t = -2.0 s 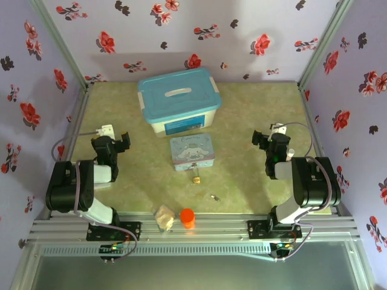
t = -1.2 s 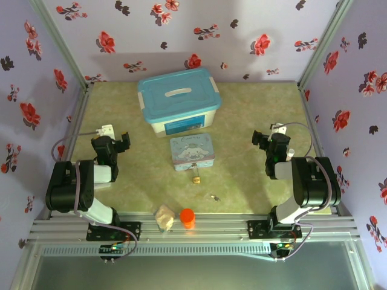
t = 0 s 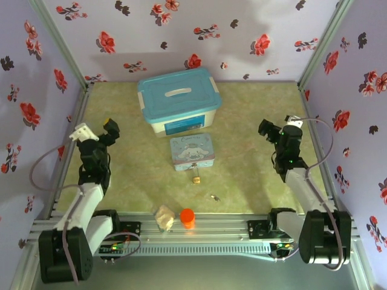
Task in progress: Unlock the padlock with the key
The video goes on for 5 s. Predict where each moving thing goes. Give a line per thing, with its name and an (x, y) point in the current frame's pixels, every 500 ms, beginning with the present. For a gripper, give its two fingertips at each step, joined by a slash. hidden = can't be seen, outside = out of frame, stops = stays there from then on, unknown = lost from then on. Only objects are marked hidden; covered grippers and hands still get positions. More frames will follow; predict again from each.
small metal key: (215, 198) (215, 198) hidden hidden hidden hidden (204, 170) (204, 165) (203, 162) (199, 151) (198, 149)
robot's left gripper: (90, 131)/(108, 120) (138, 148)/(156, 144) (164, 164)/(181, 166) (168, 165)/(185, 167) (168, 165)/(185, 167) (180, 164)/(195, 167) (196, 159)/(205, 161) (204, 159)/(207, 160) (205, 160)/(205, 160) (196, 148)/(196, 148) (197, 145)/(197, 145)
robot's right gripper: (267, 121)/(287, 130) (224, 159)/(243, 160) (212, 195)/(223, 190) (216, 199)/(222, 195) (215, 196)/(215, 196) (214, 180)/(214, 180) (206, 170)/(206, 170) (206, 166)/(206, 166) (205, 167)/(208, 166) (202, 159)/(207, 156) (199, 155)/(203, 154)

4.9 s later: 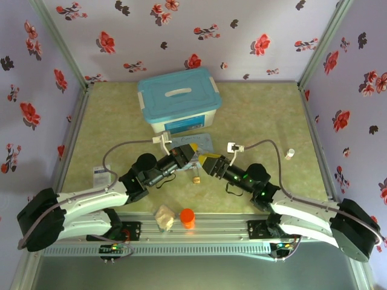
small metal key: (198, 149) (198, 150) (197, 152) (206, 161) (215, 171) (216, 176) (213, 177) (209, 178) (206, 175) stops
brass padlock: (196, 176) (196, 176) (196, 176) hidden hidden hidden hidden (197, 171) (199, 167) stops
robot's left gripper: (197, 145)/(197, 145) (197, 145)/(197, 145) (196, 146)/(197, 145) (188, 161)/(197, 159) (189, 177)/(199, 178) (197, 176)/(201, 176) (199, 176)/(201, 176) (200, 172)/(201, 171) (202, 165)/(203, 164) stops
robot's right gripper: (200, 156)/(204, 155) (198, 152)/(199, 152) (199, 152)/(199, 152) (213, 164)/(213, 164) (220, 174)/(220, 174) (221, 177)/(221, 177) (215, 181)/(215, 181) (211, 178)/(211, 178) (207, 176)/(207, 176) stops

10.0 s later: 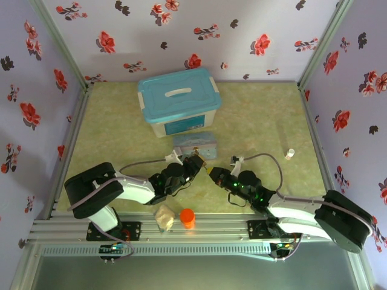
small metal key: (206, 168) (204, 167) (204, 165) (204, 165) (203, 164) (205, 163) (210, 164) (215, 169) (216, 168) (213, 161) (211, 158)
brass padlock: (201, 159) (200, 159) (199, 157) (199, 158) (198, 157) (200, 159) (203, 165) (205, 173) (205, 175) stops
light blue cartoon tin box: (195, 146) (194, 145) (193, 145) (193, 145) (192, 145) (194, 145) (196, 149) (201, 152) stops
robot's left gripper: (203, 160)/(204, 158) (201, 158)/(202, 157) (201, 157)/(201, 156) (201, 157)/(202, 156) (199, 157)/(199, 155) (201, 158)/(202, 156) (205, 165)/(206, 164) (207, 174)/(209, 173) (202, 177)/(209, 172) (203, 160)/(206, 159) (208, 161)/(211, 159)
robot's right gripper: (209, 169)/(209, 169) (206, 167)/(206, 167) (206, 166)/(206, 166) (206, 166)/(206, 166) (204, 165)/(204, 165) (208, 160)/(208, 160) (212, 161)/(212, 161) (219, 164)/(219, 164) (219, 162)/(219, 162) (217, 155)/(217, 155) (213, 152)/(213, 152)

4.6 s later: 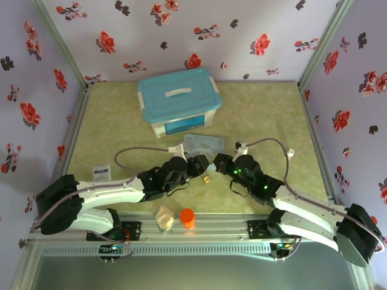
robot's left gripper: (203, 161)/(208, 159) (209, 161)/(211, 159) (209, 159)/(210, 158) (210, 158)/(210, 158) (209, 148)/(209, 148) (207, 155)/(207, 155) (207, 154)/(207, 154) (206, 152)/(208, 152) (205, 152)/(205, 152) stops
robot's right gripper: (215, 156)/(215, 156) (213, 152)/(213, 152) (213, 154)/(213, 154) (213, 154)/(214, 154) (217, 148)/(222, 149) (211, 155)/(212, 153) (209, 155)/(209, 155) stops

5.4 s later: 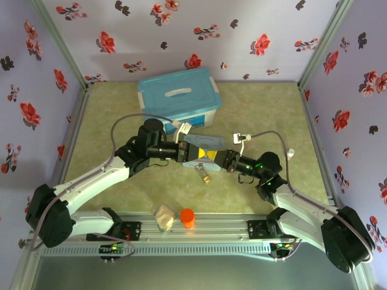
small metal key: (206, 154) (206, 154) (206, 154) (207, 155) (209, 157) (215, 160) (222, 163) (226, 168) (226, 174) stops
brass padlock: (205, 176) (205, 176) (205, 176) (205, 176) (205, 176) hidden hidden hidden hidden (209, 167) (212, 162)
robot's left gripper: (205, 153)/(205, 153) (205, 153)/(205, 153) (205, 153)/(205, 153) (205, 153)/(205, 153) (187, 144)/(195, 144) (192, 173)/(204, 175) (196, 175)/(208, 175) (203, 174)/(210, 173) (208, 175)/(210, 174) (211, 167)/(212, 166) (213, 159)/(214, 158)
robot's right gripper: (208, 153)/(208, 152) (208, 152)/(208, 152) (207, 153)/(207, 153) (208, 153)/(208, 153) (213, 155)/(213, 155) (226, 158)/(226, 158) (230, 161)/(230, 161) (231, 164)/(231, 164) (231, 172)/(231, 172) stops

